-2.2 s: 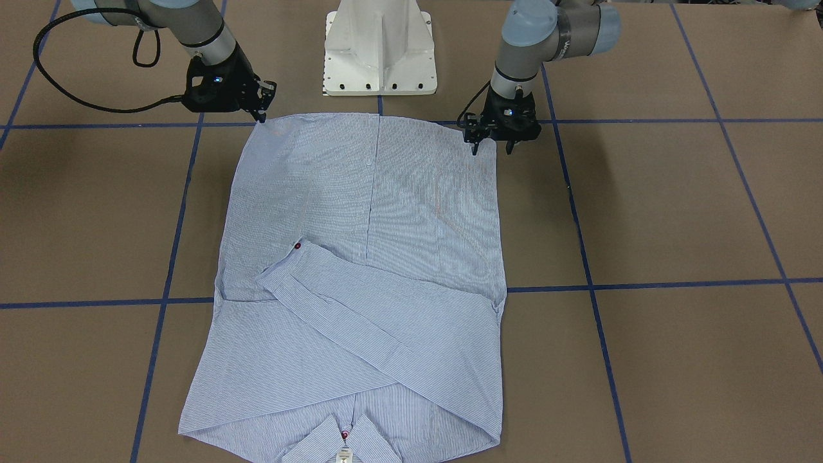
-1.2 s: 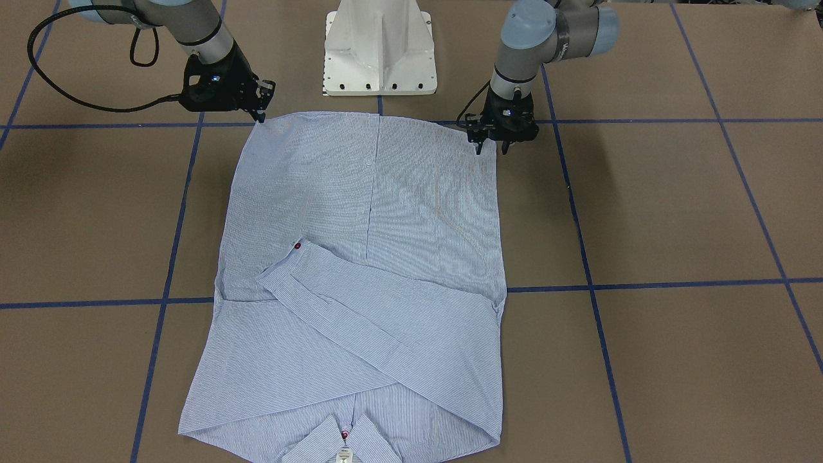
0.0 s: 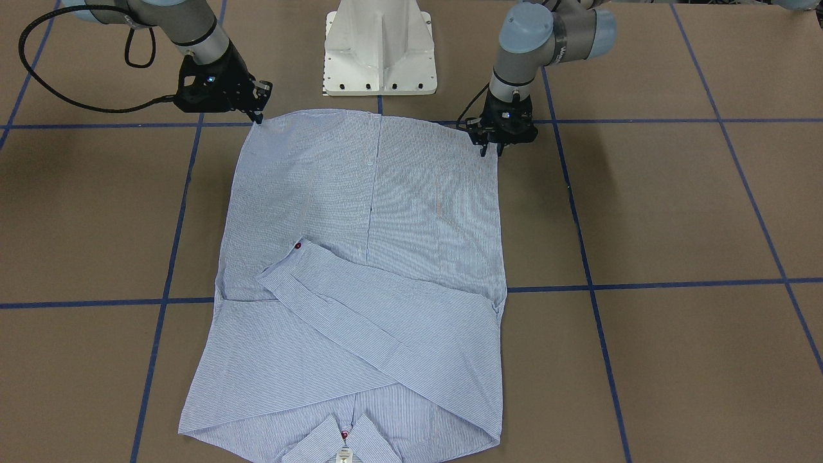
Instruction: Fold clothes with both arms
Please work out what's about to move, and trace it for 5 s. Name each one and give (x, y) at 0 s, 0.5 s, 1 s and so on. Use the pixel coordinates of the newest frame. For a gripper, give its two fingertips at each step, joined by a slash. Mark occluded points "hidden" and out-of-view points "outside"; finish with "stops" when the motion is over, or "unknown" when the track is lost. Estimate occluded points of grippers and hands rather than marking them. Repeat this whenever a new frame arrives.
light blue striped shirt: (360, 293) (360, 293) (360, 293) (362, 289) (370, 272) (379, 256) stops
robot's left gripper: (498, 154)/(482, 154) (494, 153)/(483, 153) (492, 153)/(484, 153) (487, 148)/(486, 148) (493, 115)/(493, 115) (505, 95)/(505, 95) (505, 95)/(505, 95) (506, 94)/(505, 94) (506, 95)/(505, 95) (502, 92)/(502, 93) (496, 82)/(496, 82)
robot's right gripper: (260, 121)/(259, 121) (259, 121)/(259, 121) (259, 122)/(259, 122) (259, 121)/(259, 121) (259, 111)/(259, 111) (253, 107)/(252, 107) (250, 109)/(249, 109) (246, 112)/(246, 112) (244, 114)/(243, 114) (244, 113)/(244, 113) (247, 104)/(246, 104)

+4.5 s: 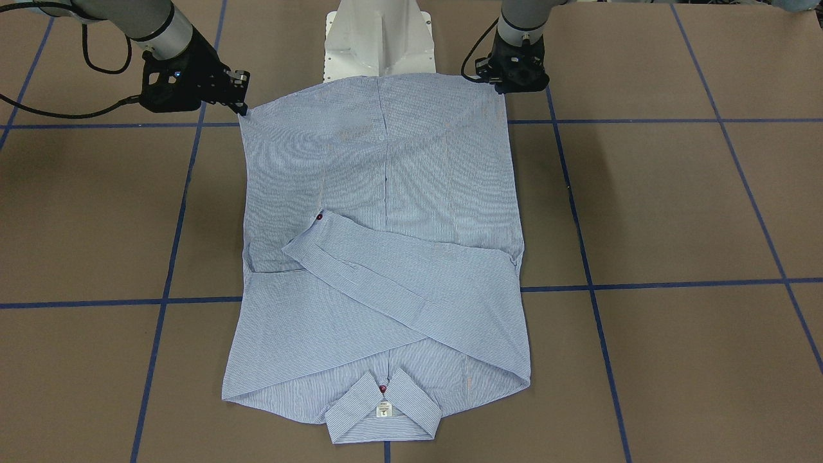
robot's left gripper: (501, 92)/(501, 92) (496, 80)/(495, 80) (485, 72)/(485, 72) (481, 76)/(481, 76) (496, 80)/(495, 80) (498, 87)/(497, 87) (504, 89)/(503, 89) (512, 95)/(512, 95) (518, 100)/(518, 99) stops
robot's right gripper: (245, 113)/(244, 113) (247, 103)/(247, 103) (251, 98)/(250, 98) (254, 97)/(253, 97) (254, 98)/(254, 98) (254, 99)/(253, 99) (251, 102)/(250, 102) (246, 108)/(246, 108) (242, 112)/(241, 113) (239, 115)/(239, 116) (236, 118)/(235, 118)

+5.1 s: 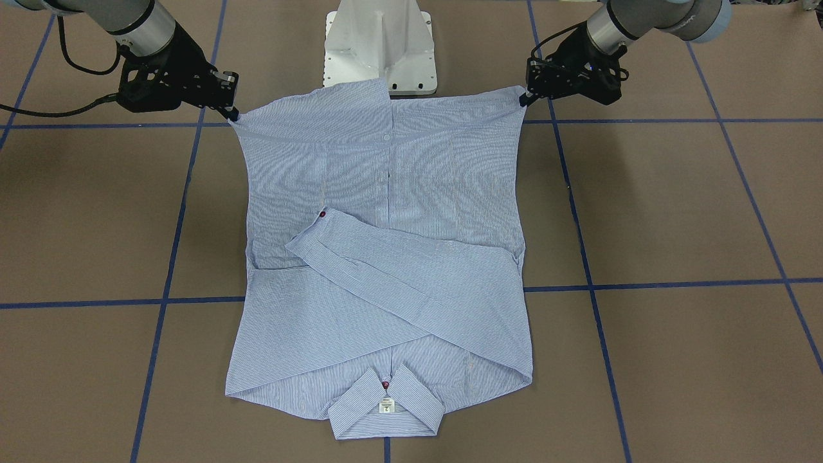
light blue striped shirt: (383, 258) (384, 251) (385, 244) (386, 234) (386, 221) (386, 208) (387, 217) (390, 246) (391, 263) (391, 272) (394, 277)
robot's left gripper: (521, 105)/(520, 105) (518, 101)/(517, 101) (516, 81)/(516, 81) (523, 59)/(522, 58) (517, 36)/(517, 36) (507, 30)/(506, 29) (502, 46)/(502, 46) (503, 101)/(503, 101) (521, 167)/(521, 167) (538, 223)/(538, 223) (552, 264)/(552, 264)
robot's right gripper: (236, 118)/(235, 118) (238, 115)/(237, 115) (238, 93)/(237, 94) (226, 63)/(225, 63) (219, 43)/(219, 43) (224, 46)/(224, 46) (230, 81)/(229, 82) (236, 143)/(235, 143) (246, 210)/(245, 210) (223, 256)/(223, 256) (232, 293)/(231, 293)

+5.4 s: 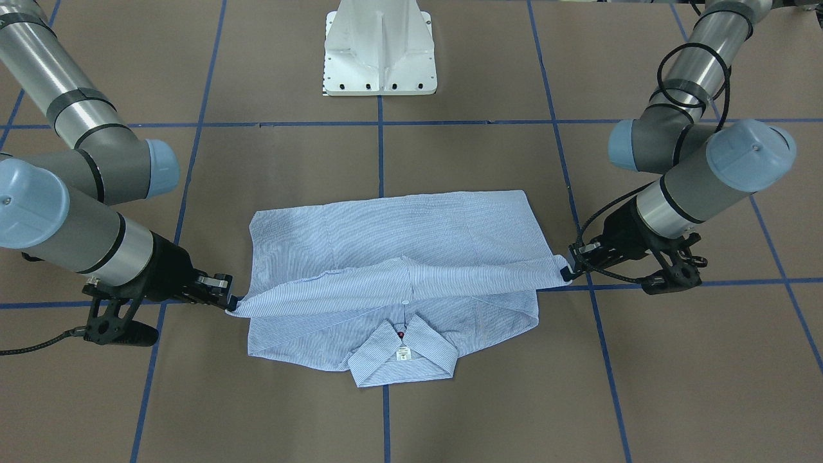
robot's left gripper: (563, 276)/(563, 276) (564, 284)/(564, 284) (559, 287)/(559, 287) (567, 290)/(556, 291) (584, 287)/(549, 291) (581, 280)/(544, 285) (575, 272)/(538, 277) stops
robot's right gripper: (235, 304)/(234, 304) (233, 311)/(232, 311) (242, 313)/(241, 313) (246, 313)/(221, 313) (255, 268)/(212, 270) (266, 234)/(224, 238) (277, 223)/(238, 228) (277, 223)/(258, 226) (269, 225)/(268, 225) (270, 230)/(258, 231) (278, 231)/(248, 234)

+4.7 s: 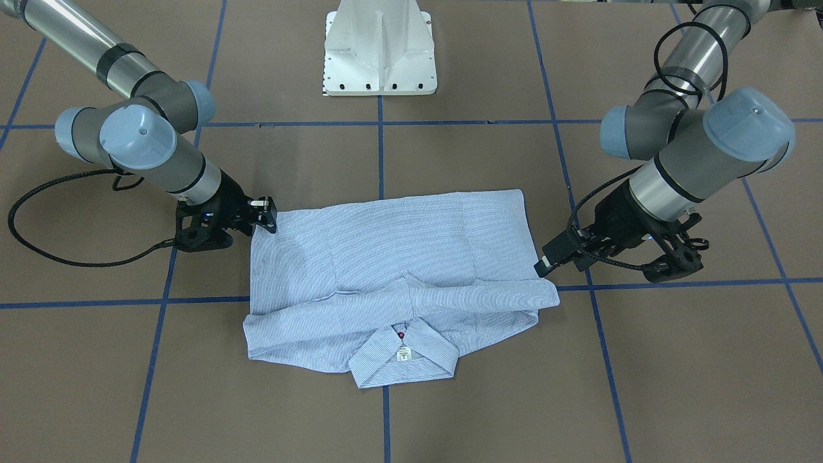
light blue striped shirt: (397, 282) (397, 282) (397, 282) (397, 282) (397, 282) (397, 282) (397, 282) (393, 278) (382, 269) (366, 254) (331, 217)
robot's right gripper: (271, 230)/(257, 232) (278, 233)/(250, 237) (274, 240)/(254, 242) (270, 243)/(253, 245) (268, 243)/(255, 244) (267, 242)/(251, 243) (268, 242)/(256, 243) (264, 238)/(263, 238) (258, 205)/(258, 205) (255, 165)/(254, 165) (233, 117)/(233, 117)

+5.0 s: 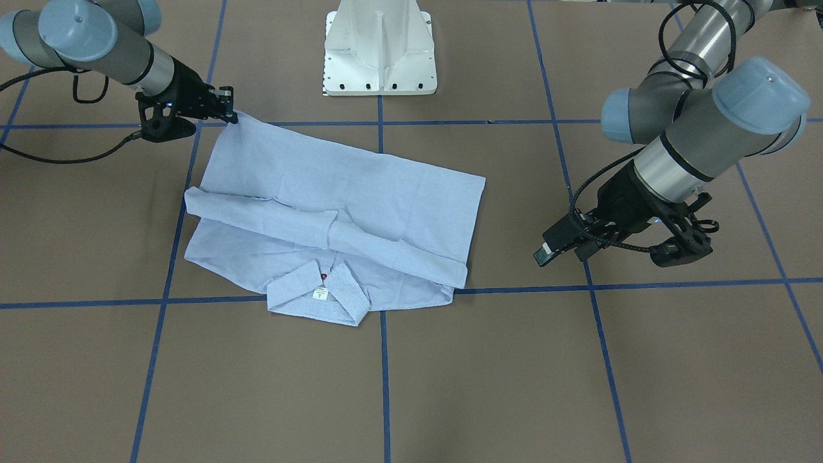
light blue striped shirt: (334, 221) (300, 181) stops
robot's left gripper: (575, 258)/(538, 262) (575, 254)/(538, 257) (570, 237)/(533, 237) (522, 192)/(487, 192) (464, 162)/(431, 170) (448, 153)/(417, 166) (456, 155)/(428, 167) (454, 151)/(429, 163) (446, 155)/(434, 161) (446, 158)/(436, 163) (448, 162)/(440, 166)
robot's right gripper: (237, 122)/(236, 122) (221, 71)/(220, 71) (235, 63)/(213, 62) (238, 95)/(202, 97) (225, 118)/(190, 122) stops

